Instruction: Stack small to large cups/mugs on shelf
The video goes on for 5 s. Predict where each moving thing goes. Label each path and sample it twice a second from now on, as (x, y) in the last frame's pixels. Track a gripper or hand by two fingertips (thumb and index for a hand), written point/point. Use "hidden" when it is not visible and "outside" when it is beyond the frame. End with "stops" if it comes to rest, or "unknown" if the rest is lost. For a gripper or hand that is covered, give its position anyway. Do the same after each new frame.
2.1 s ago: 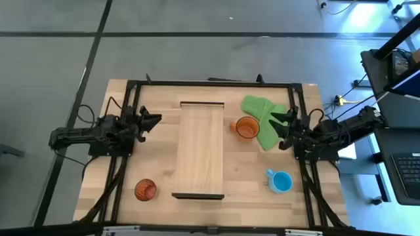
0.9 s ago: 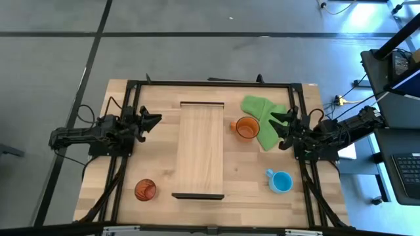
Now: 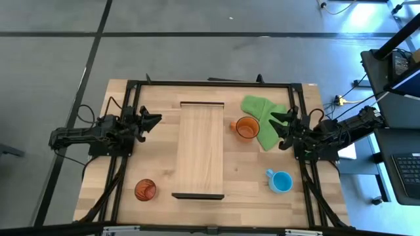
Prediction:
robot's left gripper: (162, 116)/(161, 118) (162, 116)/(161, 118) (162, 116)/(161, 118) (149, 97)/(148, 98) (148, 96)/(148, 97) (157, 114)/(158, 115) (160, 118)/(160, 120) stops
robot's right gripper: (269, 120)/(271, 113) (272, 117)/(272, 112) (265, 125)/(265, 120) (273, 111)/(272, 109) (270, 95)/(269, 92) (267, 122)/(272, 117) (281, 157)/(285, 151) (290, 172)/(295, 167) (284, 177)/(288, 173) (284, 177)/(288, 174) (283, 174)/(283, 174)

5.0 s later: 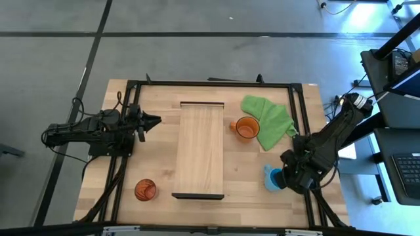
blue mug: (276, 179) (256, 159) (216, 150) (192, 161) (194, 170) (198, 173) stops
robot's left gripper: (161, 118)/(162, 120) (161, 117)/(161, 119) (160, 118)/(161, 121) (161, 120)/(162, 122) (166, 124)/(166, 127) (168, 129)/(168, 131) (168, 127)/(167, 129) (169, 136)/(168, 138) (175, 145)/(175, 145) (176, 158)/(176, 158) (182, 165)/(182, 165)
robot's right gripper: (283, 174)/(283, 174) (263, 151)/(263, 151) (220, 140)/(220, 140) (197, 150)/(197, 150) (199, 159)/(199, 158) (202, 165)/(203, 162) (200, 163)/(201, 160) (197, 143)/(198, 141) (211, 122)/(211, 122) (222, 136)/(222, 136) (225, 145)/(225, 145)

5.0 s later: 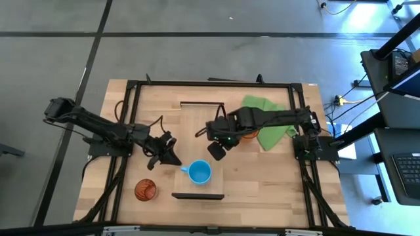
orange glass mug: (246, 129) (246, 129) (246, 129) (246, 129) (246, 129) (246, 129) (245, 130) (246, 125) (248, 118) (229, 121) (211, 135)
robot's left gripper: (182, 165)/(182, 165) (186, 170)/(186, 170) (182, 148)/(182, 148) (174, 136)/(173, 138) (174, 127)/(174, 129) (174, 121)/(174, 123) (174, 119)/(174, 121) (174, 118)/(174, 120) (173, 118)/(174, 120) (171, 115)/(172, 117) (171, 115)/(172, 117)
robot's right gripper: (225, 145)/(225, 145) (226, 147)/(226, 147) (234, 123)/(237, 120) (249, 128)/(256, 124) (254, 127)/(261, 124) (253, 126)/(259, 124) (254, 124)/(255, 124) (257, 126)/(257, 125) (259, 112)/(259, 112) (241, 113)/(241, 113) (215, 125)/(215, 125)

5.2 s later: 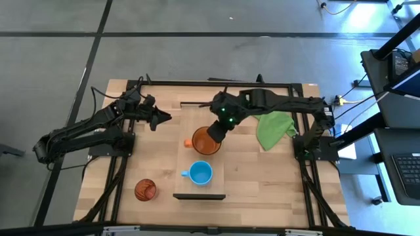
robot's left gripper: (171, 116)/(172, 118) (171, 116)/(172, 118) (171, 115)/(172, 118) (171, 117)/(172, 119) (161, 132)/(161, 134) (145, 147)/(145, 148) (143, 168)/(142, 170) (144, 179)/(144, 180) (145, 180)/(145, 182) (149, 177)/(149, 178) (145, 176)/(144, 182)
robot's right gripper: (213, 132)/(213, 131) (211, 133)/(211, 133) (207, 134)/(208, 132) (206, 127)/(208, 124) (219, 101)/(223, 97) (227, 104)/(231, 99) (236, 105)/(244, 95) (235, 108)/(244, 99) (237, 113)/(245, 103) stops

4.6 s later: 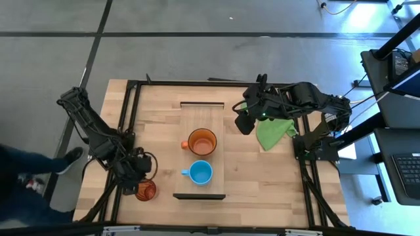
red textured glass cup: (146, 190) (146, 189) (146, 188) (146, 187) (162, 159) (178, 130) (194, 110) (199, 115) stops
hand on the left: outside outside outside (29, 106)/(39, 109) (30, 85)/(38, 89) (31, 64)/(36, 68) (31, 45)/(35, 50) (27, 43)/(30, 48) stops
robot's left gripper: (146, 177)/(146, 179) (145, 176)/(144, 182) (147, 177)/(146, 183) (148, 177)/(148, 178) (153, 141)/(153, 141) (172, 99)/(172, 99) (193, 101)/(193, 101) (198, 108)/(198, 108) (201, 107)/(201, 108) (200, 104)/(201, 105) (199, 104)/(200, 106)
robot's right gripper: (237, 113)/(246, 103) (237, 112)/(246, 103) (238, 112)/(247, 103) (238, 113)/(247, 103) (240, 118)/(250, 108) (240, 130)/(250, 122) (241, 136)/(252, 130) stops

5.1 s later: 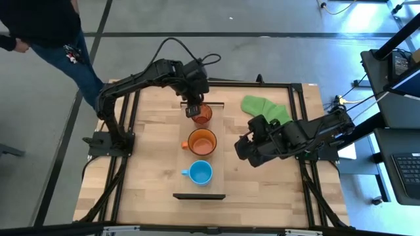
hand on the left: (27, 43)/(30, 48) (26, 42)/(28, 47) (26, 42)/(28, 47) (26, 42)/(28, 47) (26, 42)/(28, 47) (26, 42)/(28, 47) (26, 42)/(29, 47) (27, 42)/(29, 47) (26, 42)/(29, 47) (23, 42)/(26, 46) (18, 41)/(21, 45)
robot's left gripper: (201, 103)/(201, 105) (194, 88)/(194, 90) (179, 118)/(178, 120) (152, 119)/(151, 121) (146, 117)/(146, 119) (156, 125)/(156, 127) (163, 130)/(163, 132) stops
robot's right gripper: (240, 138)/(251, 131) (252, 119)/(261, 111) (240, 148)/(238, 132) (269, 138)/(263, 126) (270, 132)/(266, 121) (267, 134)/(264, 123) (267, 134)/(264, 123) (268, 134)/(264, 123) (267, 134)/(264, 123) (274, 136)/(270, 124) (273, 137)/(270, 127)

